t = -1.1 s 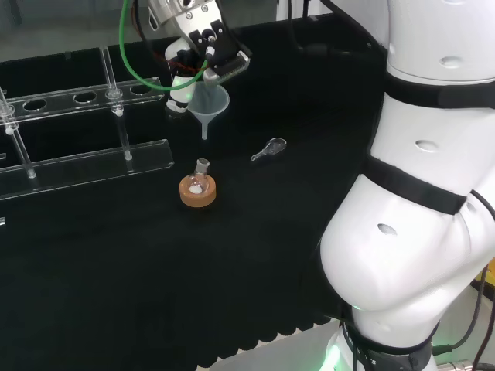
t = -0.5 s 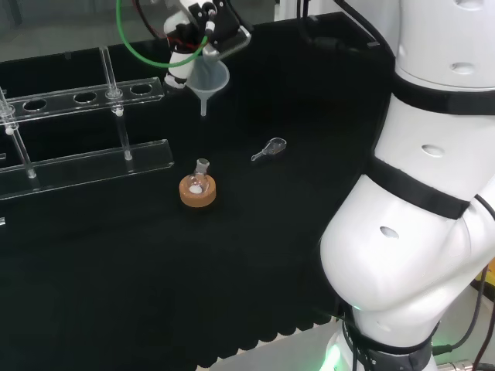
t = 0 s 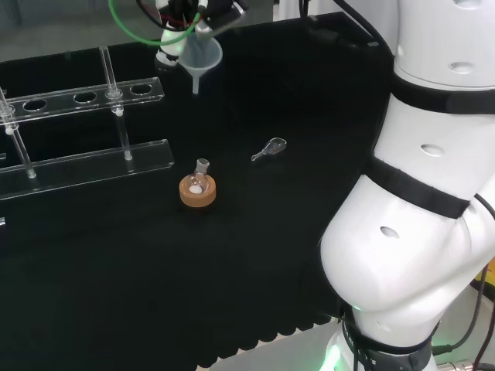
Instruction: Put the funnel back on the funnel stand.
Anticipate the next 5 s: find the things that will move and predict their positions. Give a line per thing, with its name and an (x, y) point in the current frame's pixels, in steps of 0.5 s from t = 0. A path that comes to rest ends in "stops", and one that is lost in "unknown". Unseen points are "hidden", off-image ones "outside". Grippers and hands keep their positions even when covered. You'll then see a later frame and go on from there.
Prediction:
translucent plastic funnel: (200, 60) (184, 43) (159, 43) (153, 49) (146, 53) (146, 58) (147, 64) (147, 69) (144, 74) (142, 80) (140, 83)
robot's hand: (161, 58) (144, 39) (119, 41) (111, 48) (104, 54) (102, 61) (105, 69) (107, 69) (105, 59) (115, 39) (152, 27)

